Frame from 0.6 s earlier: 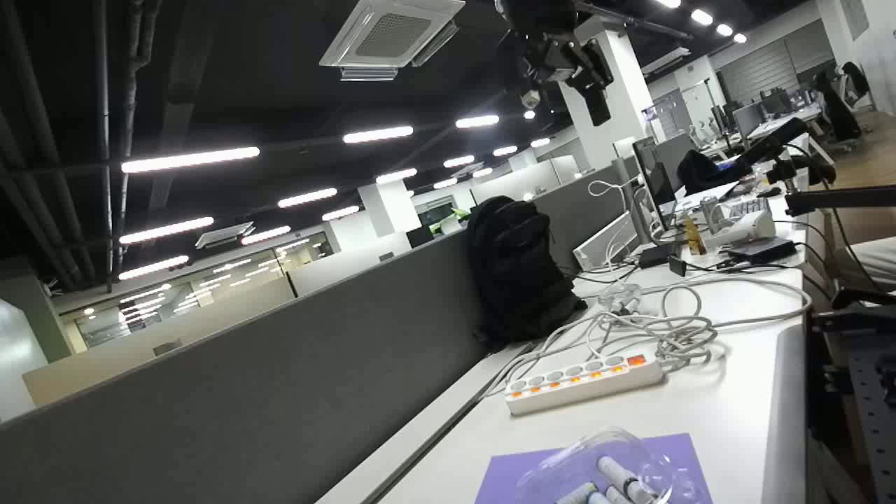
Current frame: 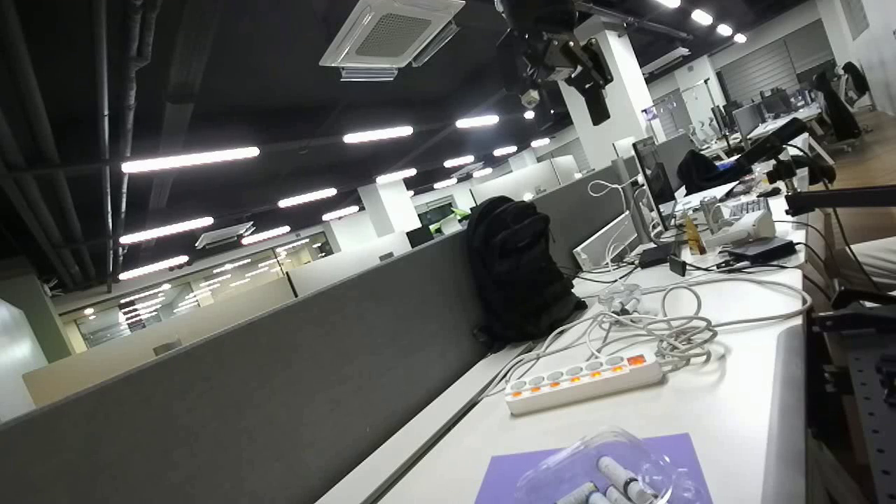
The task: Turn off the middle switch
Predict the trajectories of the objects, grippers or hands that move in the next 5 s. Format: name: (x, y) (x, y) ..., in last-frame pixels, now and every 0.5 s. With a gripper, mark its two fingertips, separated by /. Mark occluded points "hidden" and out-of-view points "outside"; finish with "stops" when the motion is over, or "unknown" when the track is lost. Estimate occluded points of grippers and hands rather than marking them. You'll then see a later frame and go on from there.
black robot gripper: (546, 112)/(601, 122) (544, 139)/(598, 140) (543, 167)/(595, 159) (541, 200)/(593, 190) (540, 237)/(591, 229) (539, 267)/(589, 261) (542, 274)/(589, 269) (553, 302)/(585, 298) (564, 329)/(580, 327) (573, 353)/(578, 352) (576, 363)/(581, 361)

